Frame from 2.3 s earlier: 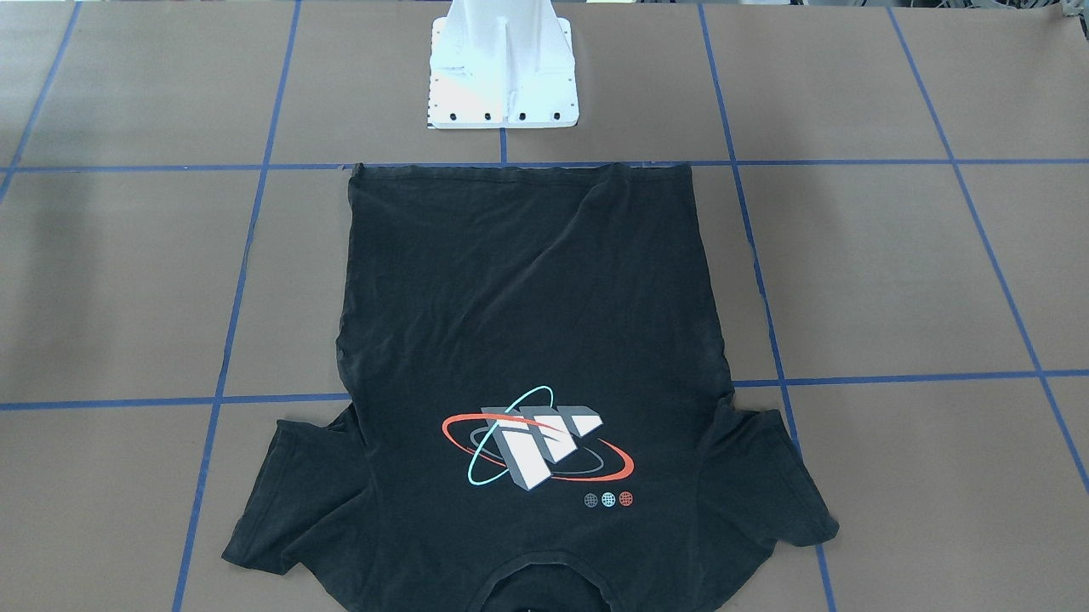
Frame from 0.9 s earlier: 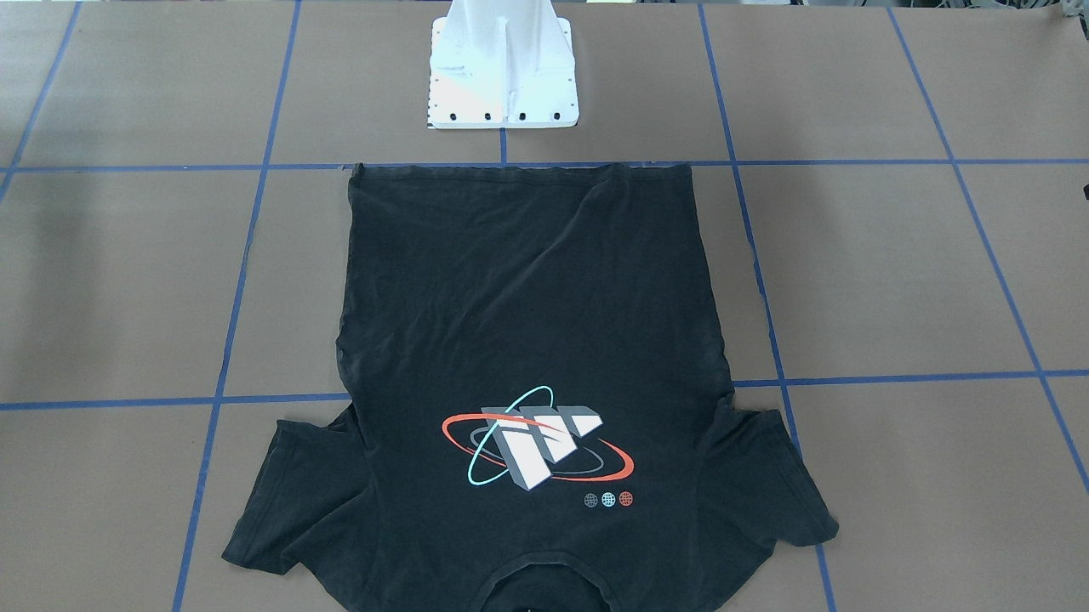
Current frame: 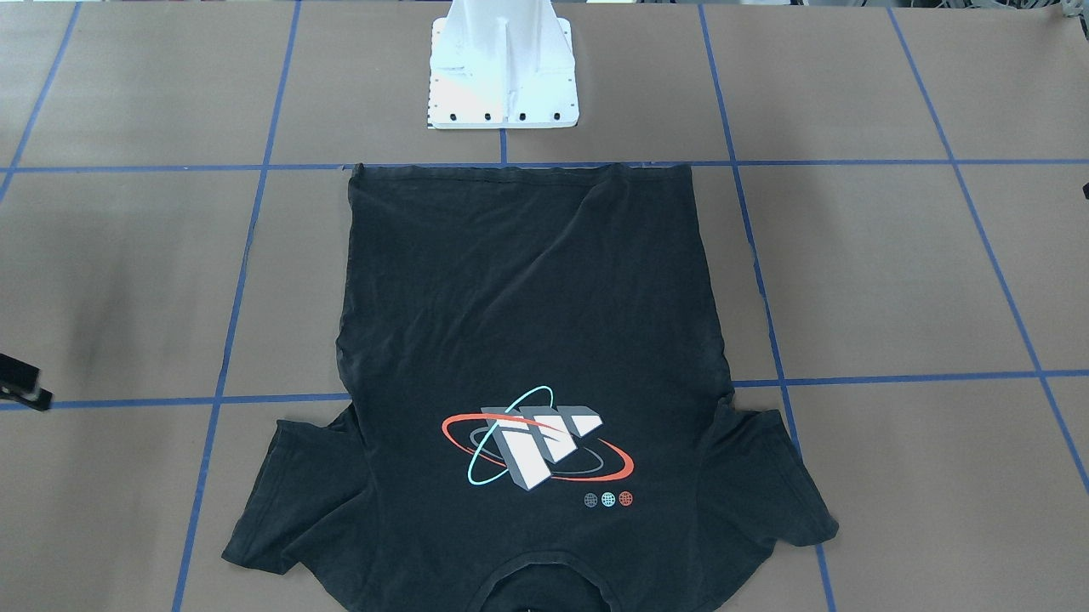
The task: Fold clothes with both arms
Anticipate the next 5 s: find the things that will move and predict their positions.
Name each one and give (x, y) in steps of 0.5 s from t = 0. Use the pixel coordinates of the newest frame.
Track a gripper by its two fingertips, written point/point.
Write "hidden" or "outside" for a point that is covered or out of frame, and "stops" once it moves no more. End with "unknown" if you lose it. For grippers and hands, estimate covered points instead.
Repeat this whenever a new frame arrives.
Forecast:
robot's right gripper: (49, 402)/outside (190, 484)/(120, 494) (252, 529)/(190, 534) (266, 562)/(205, 565) (258, 556)/(202, 558) (258, 552)/(211, 553) (234, 554)/(231, 554) (206, 529)/(205, 529) (204, 509)/(203, 509) (307, 500)/(307, 500) (412, 483)/(411, 483)

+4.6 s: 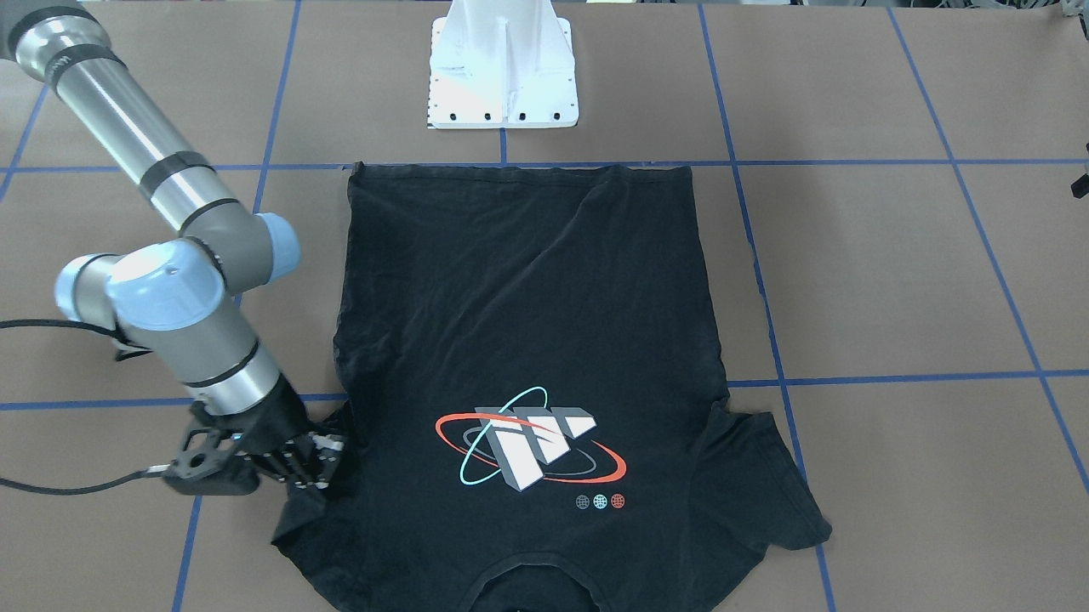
robot's left gripper: outside/(1075, 194) outside/(1075, 194) outside/(1074, 195) outside/(1056, 242) (968, 346)/(905, 318) (902, 443)/(837, 414) (887, 510)/(826, 485) (859, 530)/(807, 512) (848, 531)/(811, 519) stops
robot's right gripper: (326, 496)/(326, 496) (419, 483)/(418, 483) (440, 488)/(439, 488) (463, 475)/(422, 475) (408, 413)/(347, 416) (322, 365)/(263, 370) (277, 339)/(217, 347) (269, 340)/(209, 347) (269, 345)/(208, 353) (264, 351)/(203, 359) (263, 353)/(201, 362)

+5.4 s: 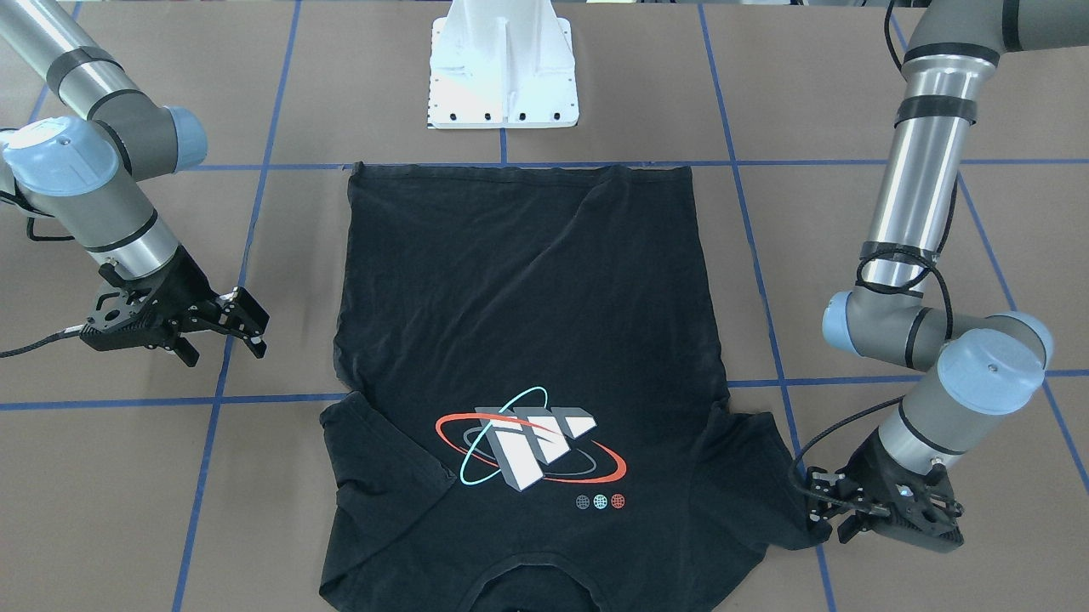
robot's left gripper: (838, 537)/(809, 528) (823, 534)/(821, 533) (822, 519)/(822, 519) (784, 464)/(784, 464) (681, 449)/(680, 449) (640, 469)/(640, 469) (643, 471)/(624, 467) (675, 411)/(619, 391) (692, 361)/(640, 336) (697, 354)/(646, 329) (698, 354)/(646, 329)
robot's right gripper: (262, 354)/(200, 362) (262, 355)/(200, 363) (263, 354)/(201, 363) (258, 357)/(196, 366) (257, 360)/(194, 369) (257, 363)/(194, 371) (273, 370)/(210, 377) (337, 341)/(285, 332) (390, 228)/(345, 210) (393, 170)/(353, 151) (377, 173)/(343, 156)

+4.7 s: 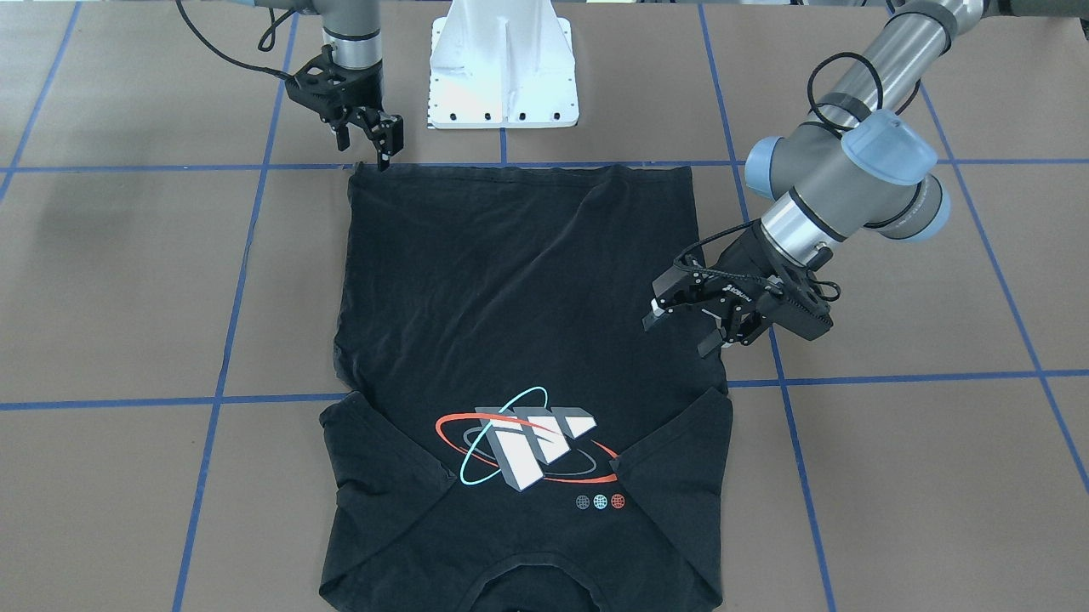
robot's left gripper: (697, 354)/(646, 329) (698, 354)/(647, 329) (701, 354)/(650, 330) (706, 341)/(657, 321) (697, 260)/(653, 254) (677, 182)/(633, 186) (681, 146)/(643, 153) (676, 148)/(644, 156) (671, 152)/(649, 158) (670, 154)/(652, 159) (667, 159)/(660, 161)
robot's right gripper: (383, 170)/(345, 152) (375, 175)/(343, 158) (367, 172)/(352, 165) (361, 165)/(360, 164) (338, 154)/(337, 154) stops

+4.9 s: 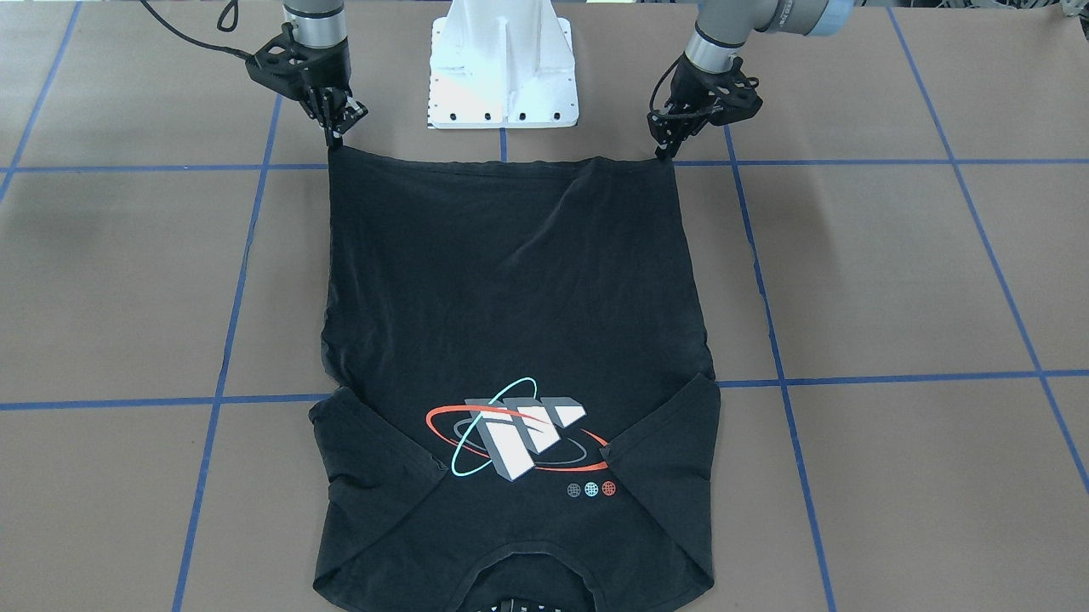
black printed T-shirt: (516, 389) (516, 388) (513, 382) (510, 372) (507, 377) (509, 414) (509, 430) (509, 446) (510, 454) (510, 460) (514, 465)
robot's left gripper: (668, 158)/(657, 161) (662, 155)/(662, 155) (660, 133)/(660, 133) (671, 102)/(671, 102) (682, 136)/(682, 136) (709, 232)/(709, 232) (730, 330)/(730, 330) (751, 375)/(750, 375) (756, 436)/(756, 437) (759, 465)/(759, 465) (780, 491)/(780, 491)
robot's right gripper: (336, 148)/(335, 148) (336, 148)/(335, 148) (335, 136)/(334, 136) (327, 111)/(326, 111) (321, 137)/(320, 136) (299, 247)/(297, 246) (270, 332)/(268, 332) (269, 395)/(267, 394) (280, 458)/(278, 457) (273, 482)/(271, 481) (272, 485)/(271, 484)

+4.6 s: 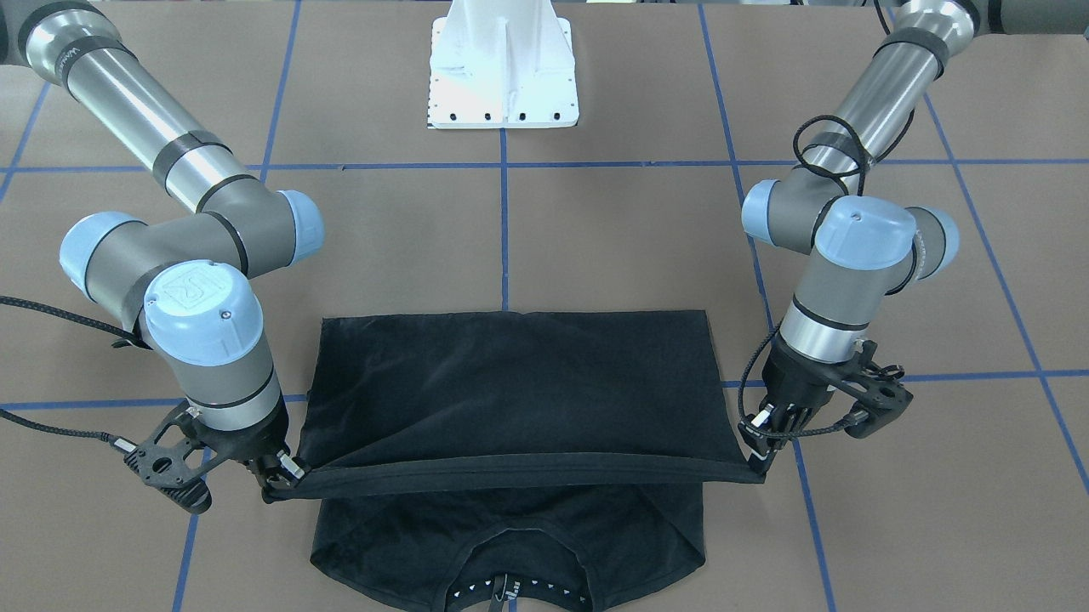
robot's left gripper: (759, 468)/(758, 468) (783, 494)/(783, 494) (789, 506)/(789, 507) (782, 526)/(782, 526) (785, 527)/(782, 529) (789, 522)/(782, 527) (795, 517)/(780, 527) (800, 512)/(783, 523) stops
robot's right gripper: (273, 483)/(271, 482) (272, 485)/(271, 484) (273, 485)/(271, 484) (279, 485)/(278, 484) (292, 498)/(288, 496) (320, 514)/(299, 500) (326, 429)/(293, 411) (341, 357)/(308, 340) (358, 341)/(327, 327) (362, 335)/(337, 324) (351, 329)/(351, 329)

